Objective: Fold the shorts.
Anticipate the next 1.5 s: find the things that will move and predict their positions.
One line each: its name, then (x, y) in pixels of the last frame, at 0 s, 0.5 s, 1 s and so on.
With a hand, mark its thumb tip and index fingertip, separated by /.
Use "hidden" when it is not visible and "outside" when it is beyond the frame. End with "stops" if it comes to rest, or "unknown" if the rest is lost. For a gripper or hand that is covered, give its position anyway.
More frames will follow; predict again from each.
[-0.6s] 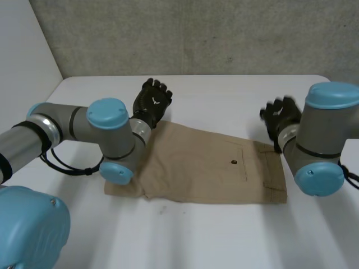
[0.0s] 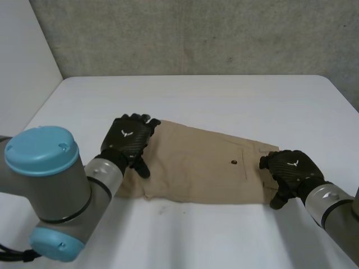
tan shorts: (196, 168) (221, 169) (226, 170) (230, 171)
left robot hand: (146, 175)/(159, 122) (132, 177)/(142, 125) (135, 161)/(145, 107) (138, 146)/(148, 89)
right robot hand: (274, 206)/(262, 165) (315, 171)/(307, 156) (297, 164)/(287, 137) (280, 157)/(267, 118)

